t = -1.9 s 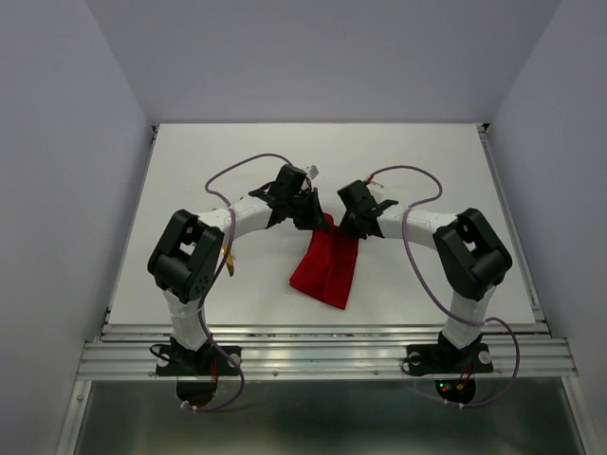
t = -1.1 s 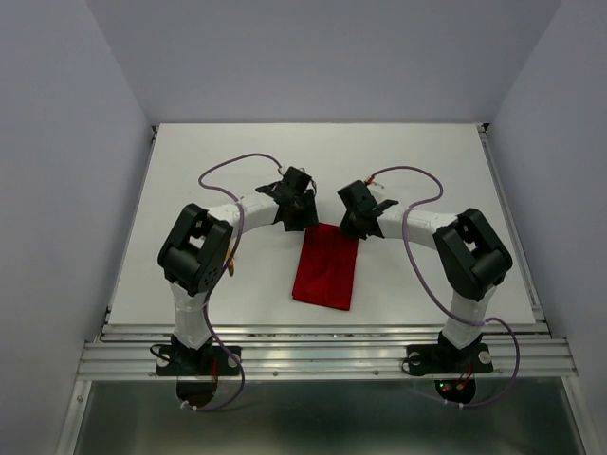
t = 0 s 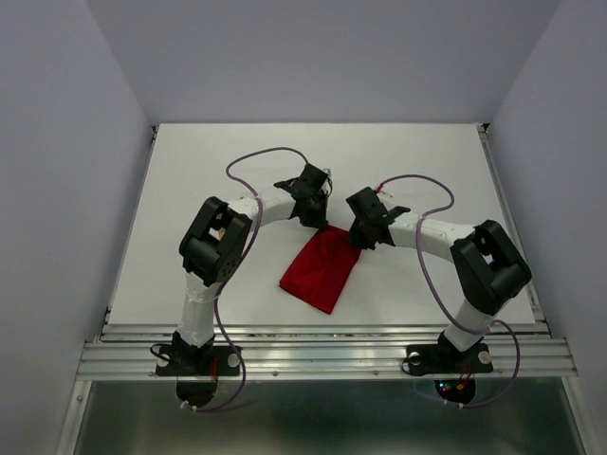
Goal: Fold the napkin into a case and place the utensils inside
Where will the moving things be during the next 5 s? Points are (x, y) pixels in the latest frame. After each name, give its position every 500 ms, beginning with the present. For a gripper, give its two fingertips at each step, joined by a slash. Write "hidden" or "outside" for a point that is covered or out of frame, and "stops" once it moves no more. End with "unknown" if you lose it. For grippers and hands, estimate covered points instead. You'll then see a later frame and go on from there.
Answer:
robot's left gripper: (325, 228)/(325, 228) (335, 231)/(335, 231) (338, 230)/(338, 230) (339, 231)/(339, 231) (339, 231)/(339, 231) (342, 229)/(342, 229) (345, 228)/(345, 228) (349, 235)/(349, 235) (329, 229)/(346, 230) (318, 241)/(331, 242) (312, 242)/(324, 243)
robot's right gripper: (352, 241)/(352, 241) (363, 235)/(363, 235) (360, 246)/(360, 246) (356, 245)/(356, 245) stops

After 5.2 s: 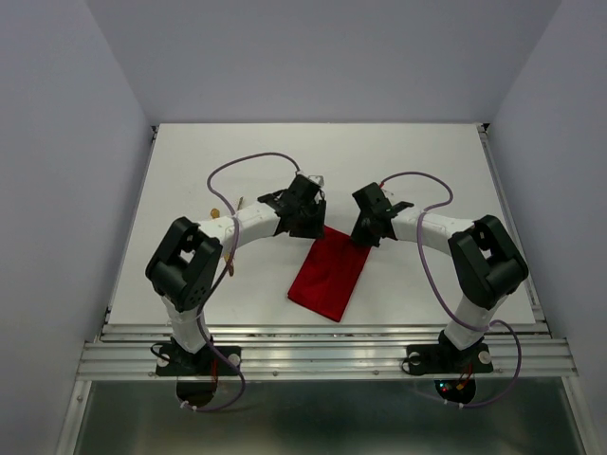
red cloth napkin: (330, 273) (330, 273) (326, 269) (323, 264) (321, 262) (321, 264) (330, 270) (338, 274) (342, 274) stops
robot's left gripper: (310, 235)/(323, 236) (310, 244)/(322, 245) (322, 248)/(322, 248) (321, 235)/(321, 235) (328, 237)/(328, 237) (335, 240)/(335, 240) (341, 241)/(341, 241) (344, 246)/(344, 246) stops
robot's right gripper: (355, 241)/(355, 241) (355, 241)/(355, 241) (355, 241)/(355, 241) (354, 241)/(354, 241) (350, 240)/(350, 240) (348, 239)/(348, 239) (346, 238)/(346, 238) (345, 238)/(345, 238) (349, 233)/(349, 233) (372, 235)/(375, 237) (366, 262)/(370, 263)

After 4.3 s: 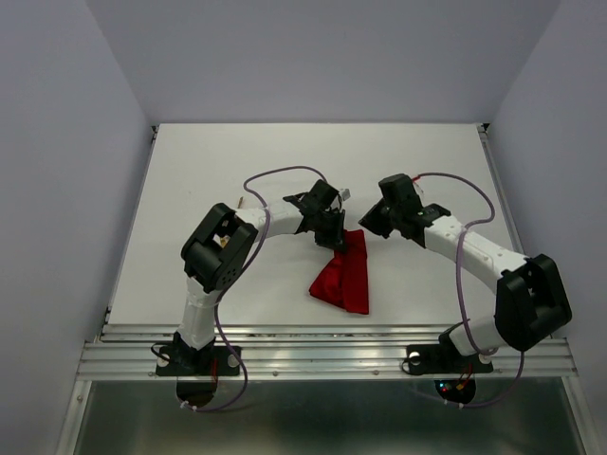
red cloth napkin: (344, 274) (343, 273) (342, 273) (341, 272) (337, 271) (332, 268) (329, 266) (328, 263) stops
robot's left gripper: (345, 251)/(345, 251) (344, 250)/(344, 250) (343, 249)/(343, 249) (344, 249)/(344, 249) (344, 247)/(344, 247) (343, 246)/(343, 246) (342, 243)/(342, 243) stops
robot's right gripper: (362, 221)/(362, 221) (369, 252)/(372, 253) (361, 267)/(367, 268) (361, 268)/(361, 268) (356, 271)/(356, 271) (352, 270)/(352, 270) (349, 269)/(349, 269) (347, 268)/(347, 268) (343, 264)/(343, 264) (347, 251)/(355, 255) (367, 230)/(367, 230)

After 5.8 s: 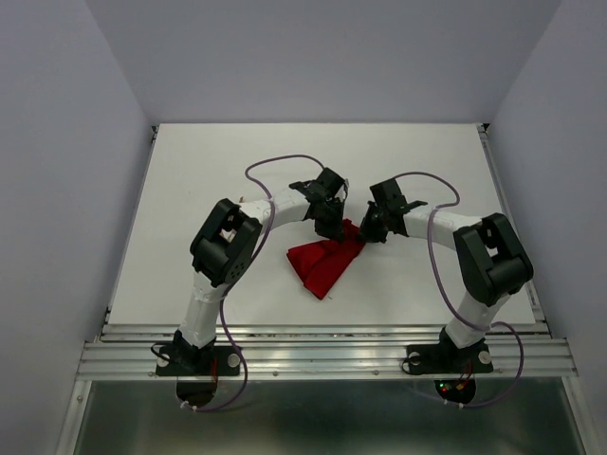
red cloth napkin: (326, 259) (328, 260) (329, 261) (334, 264) stops
robot's left gripper: (342, 240)/(342, 240) (343, 238)/(354, 238) (349, 238)/(357, 238) (353, 243)/(357, 242) (355, 245)/(355, 245) (355, 245)/(355, 245) (355, 245)/(355, 245) (355, 246)/(356, 246) (354, 247)/(357, 246) (345, 231)/(350, 230) (334, 230)/(343, 229)
robot's right gripper: (357, 237)/(357, 237) (358, 237)/(358, 237) (358, 237)/(358, 237) (357, 236)/(357, 236) (360, 226)/(370, 232) (357, 223)/(378, 234) (357, 223)/(379, 235) (353, 231)/(370, 239) (361, 237)/(362, 238) stops

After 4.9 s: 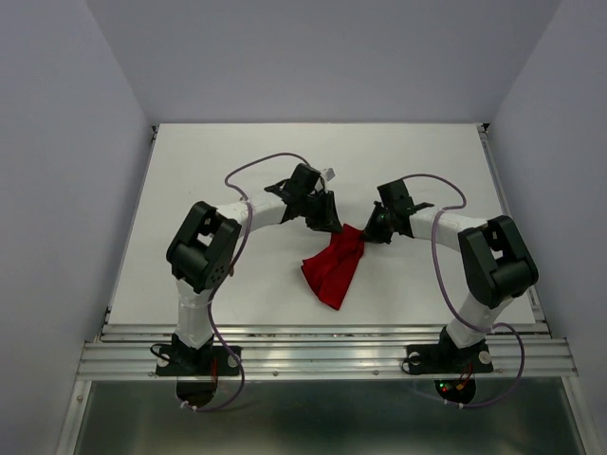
red cloth napkin: (335, 266) (335, 266) (335, 266) (335, 267) (337, 269) (340, 271) (342, 272) (346, 273) stops
robot's left gripper: (338, 230)/(342, 230) (325, 232)/(344, 232) (331, 235)/(344, 237) (336, 238)/(344, 240) (345, 242)/(345, 242) (352, 246)/(352, 246) (354, 250)/(354, 250) stops
robot's right gripper: (361, 237)/(361, 237) (361, 238)/(361, 238) (361, 238)/(361, 238) (361, 238)/(361, 238) (361, 238)/(361, 238) (361, 238)/(361, 238) (360, 237)/(361, 238) (357, 234)/(368, 241) (358, 235)/(367, 241) (361, 233)/(373, 241) (360, 231)/(374, 240)

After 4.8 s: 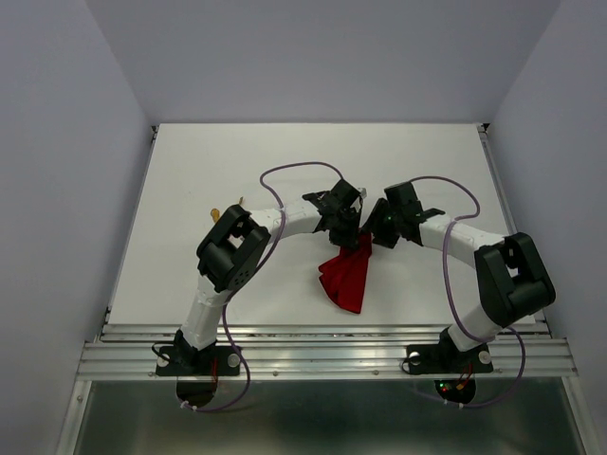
robot's left gripper: (357, 249)/(357, 249) (358, 249)/(358, 249) (358, 249)/(358, 249) (356, 248)/(362, 249) (340, 239)/(340, 239) (317, 261)/(317, 261) (345, 286)/(345, 286) (352, 296)/(352, 296) (356, 267)/(356, 267) (349, 265)/(349, 265) (356, 279)/(356, 279)
robot's right gripper: (361, 231)/(373, 239) (358, 235)/(372, 243) (360, 235)/(367, 239) (363, 238)/(363, 238) (363, 238)/(363, 238) (363, 238)/(363, 238) (363, 238)/(363, 238) (363, 238)/(363, 238) (361, 236)/(368, 240) (359, 234)/(375, 243) (360, 253)/(376, 261)

